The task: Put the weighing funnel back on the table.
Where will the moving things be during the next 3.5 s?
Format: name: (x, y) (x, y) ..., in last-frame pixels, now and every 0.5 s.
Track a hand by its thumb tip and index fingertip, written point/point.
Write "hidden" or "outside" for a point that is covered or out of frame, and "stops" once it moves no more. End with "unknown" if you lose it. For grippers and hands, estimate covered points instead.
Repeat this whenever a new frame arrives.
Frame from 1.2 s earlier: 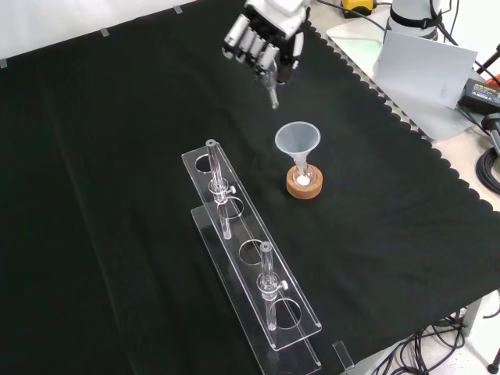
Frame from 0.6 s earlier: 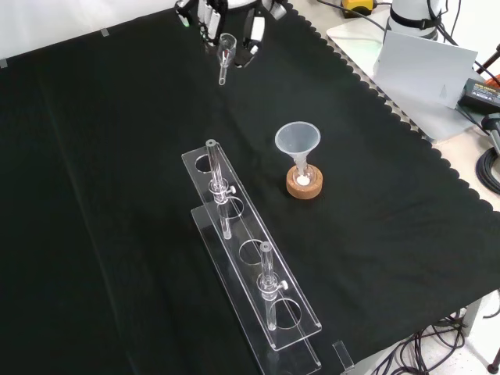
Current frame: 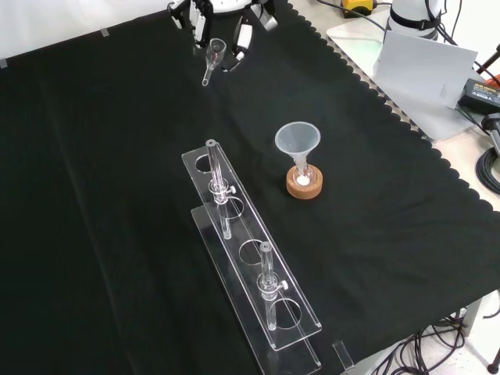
glass weighing funnel: (213, 57) (211, 69) (207, 81) (203, 96) (202, 112) (202, 119) stops
robot hand: (226, 68)/(198, 53) (221, 80)/(196, 64) (216, 92)/(193, 76) (212, 106)/(190, 92) (209, 121)/(190, 109) (212, 121)/(185, 108) (217, 110)/(175, 95) (221, 101)/(167, 84)

